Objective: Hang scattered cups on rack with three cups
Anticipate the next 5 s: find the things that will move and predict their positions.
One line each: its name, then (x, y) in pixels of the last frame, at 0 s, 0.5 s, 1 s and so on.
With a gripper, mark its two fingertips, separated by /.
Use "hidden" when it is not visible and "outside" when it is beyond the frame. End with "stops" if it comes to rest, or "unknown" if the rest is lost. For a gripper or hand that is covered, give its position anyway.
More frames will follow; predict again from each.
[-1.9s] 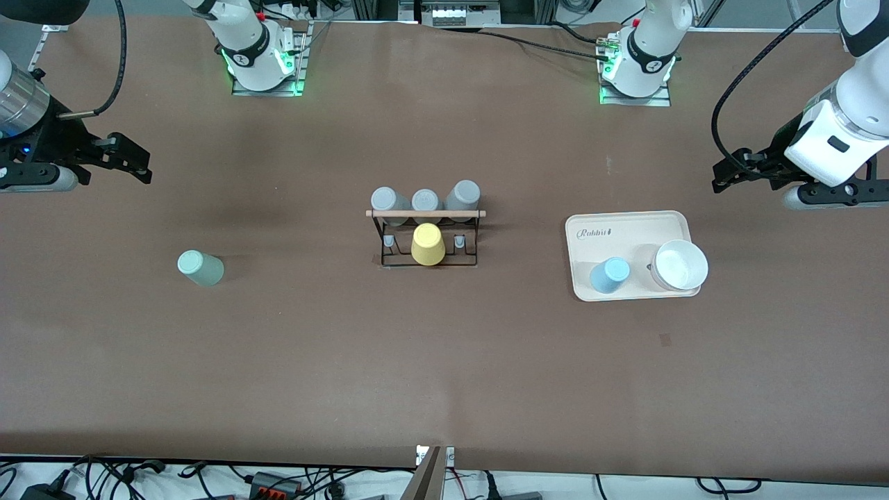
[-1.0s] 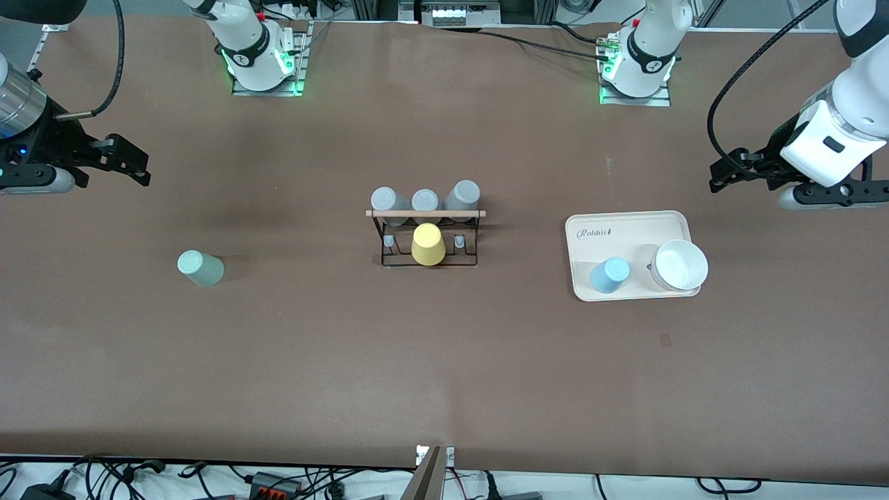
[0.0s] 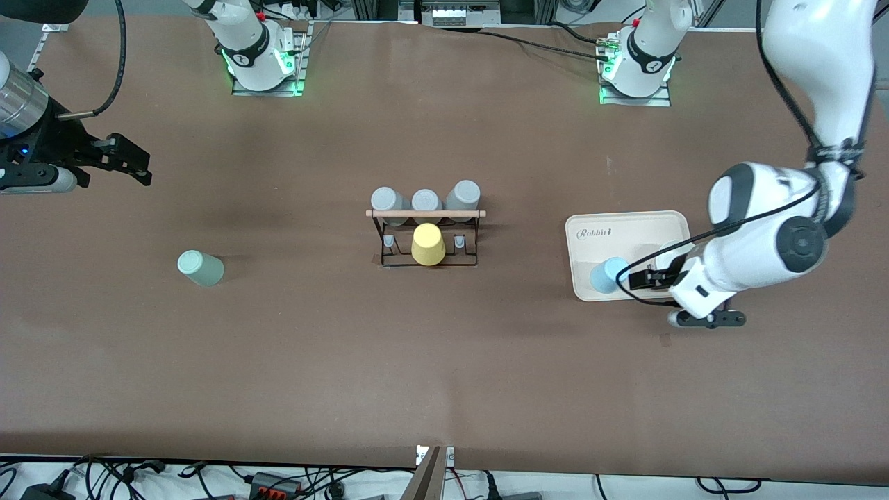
light blue cup: (610, 275) (610, 275) (610, 275) (609, 276) (604, 281) (578, 278) (515, 262) (487, 266) (475, 257) (465, 250) hidden
robot's left gripper: (631, 286)/(671, 286) (611, 284)/(648, 285) (597, 278)/(633, 279) (596, 274)/(631, 274) (600, 276)/(625, 278) (572, 268)/(599, 275) (501, 244)/(531, 254) (469, 255)/(498, 265) (456, 248)/(485, 258) (455, 237)/(483, 248) (444, 227)/(471, 238)
robot's right gripper: (90, 182)/(146, 180) (91, 182)/(147, 180) (91, 182)/(147, 180) (91, 182)/(147, 180) (92, 182)/(148, 180) (114, 210)/(164, 210) (145, 260)/(188, 261) (164, 271)/(203, 271) (173, 264)/(210, 264) (180, 265)/(206, 264) (173, 266)/(201, 265)

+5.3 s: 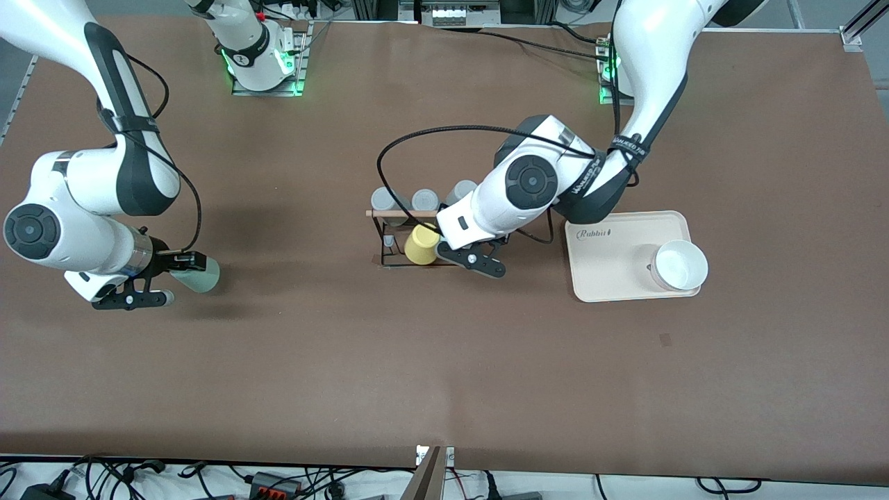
mint green cup: (196, 272) (256, 259) (317, 246) (359, 245) (384, 247) stops
robot's left gripper: (445, 229)/(472, 239) (448, 232)/(476, 243) (474, 259)/(515, 270) (590, 279)/(634, 281) (656, 263)/(705, 263) (680, 227)/(730, 220) (672, 213)/(722, 206) stops
robot's right gripper: (173, 268)/(201, 266) (204, 260)/(233, 259) (290, 236)/(321, 239) (349, 227)/(378, 232) (363, 231)/(391, 236) (377, 235)/(404, 240) (369, 236)/(409, 244) (305, 259)/(349, 271) (188, 242)/(238, 255) (131, 206)/(184, 215) (136, 185)/(188, 189)

